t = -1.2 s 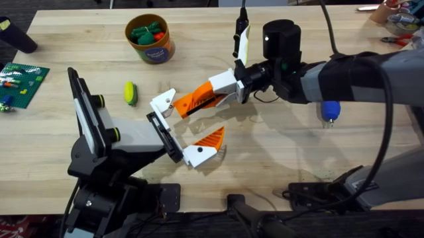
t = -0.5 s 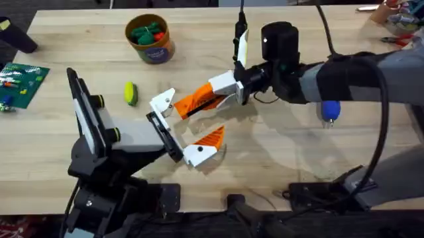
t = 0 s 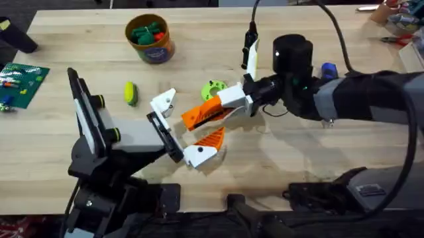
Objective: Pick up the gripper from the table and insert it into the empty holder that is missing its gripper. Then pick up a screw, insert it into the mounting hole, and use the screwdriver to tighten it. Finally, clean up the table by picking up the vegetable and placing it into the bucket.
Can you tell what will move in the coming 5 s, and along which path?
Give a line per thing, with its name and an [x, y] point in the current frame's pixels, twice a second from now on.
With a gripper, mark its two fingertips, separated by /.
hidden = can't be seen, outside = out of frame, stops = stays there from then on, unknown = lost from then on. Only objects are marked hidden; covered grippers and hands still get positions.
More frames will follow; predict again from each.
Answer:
orange gripper finger: [199, 116] [196, 107] [194, 105] [193, 105] [192, 104] [187, 104] [184, 103] [182, 102] stops
robot's left gripper: [200, 98]/[223, 127] [202, 100]/[224, 130] [203, 100]/[225, 131] [203, 100]/[225, 131] [204, 101]/[225, 132] [206, 104]/[226, 136] [206, 105]/[226, 136] [203, 102]/[224, 131] stops
robot's right gripper: [203, 112]/[203, 112] [201, 105]/[201, 105] [200, 102]/[200, 102] [196, 100]/[196, 100] [196, 101]/[196, 101] [191, 101]/[191, 101] [185, 102]/[185, 102] [180, 99]/[180, 99] [180, 99]/[180, 99] [180, 99]/[180, 99] [175, 95]/[182, 107]

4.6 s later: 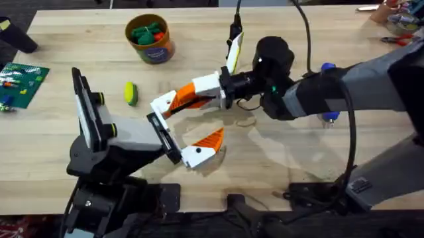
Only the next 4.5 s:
orange gripper finger: [182, 101] [181, 102] [181, 102] [189, 108] [191, 110] [191, 110] [191, 110] [191, 110] [191, 110] [184, 104]
robot's left gripper: [202, 101]/[224, 130] [201, 99]/[223, 129] [201, 100]/[223, 130] [210, 109]/[228, 143] [211, 110]/[229, 144] [211, 110]/[229, 144] [212, 110]/[229, 145] [212, 111]/[229, 146] [212, 111]/[229, 146] [205, 102]/[226, 133]
robot's right gripper: [178, 97]/[180, 101] [174, 95]/[182, 107] [175, 95]/[184, 110] [185, 86]/[192, 103] [211, 77]/[213, 94] [214, 77]/[215, 92] [216, 92]/[222, 109] [231, 95]/[249, 105] [236, 86]/[263, 77] [231, 92]/[258, 77]

